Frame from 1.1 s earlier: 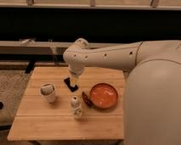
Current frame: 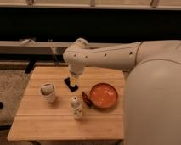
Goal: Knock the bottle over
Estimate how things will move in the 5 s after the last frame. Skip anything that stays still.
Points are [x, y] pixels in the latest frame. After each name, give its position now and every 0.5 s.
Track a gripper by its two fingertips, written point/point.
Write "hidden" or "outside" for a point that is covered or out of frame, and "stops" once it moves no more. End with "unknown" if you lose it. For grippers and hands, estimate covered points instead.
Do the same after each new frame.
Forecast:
robot's right gripper: [73, 86]/[79, 68] [73, 86]/[79, 69] [73, 86]/[79, 69] [74, 88]/[80, 71] [78, 92]/[84, 75] [81, 103]/[87, 84] [75, 108]/[82, 88] [72, 109]/[79, 90] [73, 109]/[79, 90] [73, 112]/[78, 93] [71, 118]/[76, 98]

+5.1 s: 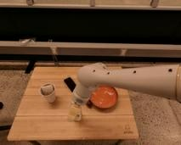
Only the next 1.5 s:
white patterned bottle: [76, 111] [76, 112] [79, 125] [84, 139]
robot's right gripper: [70, 120]/[75, 99] [66, 128]/[70, 105] [65, 131]/[69, 108] [65, 130]/[69, 107]

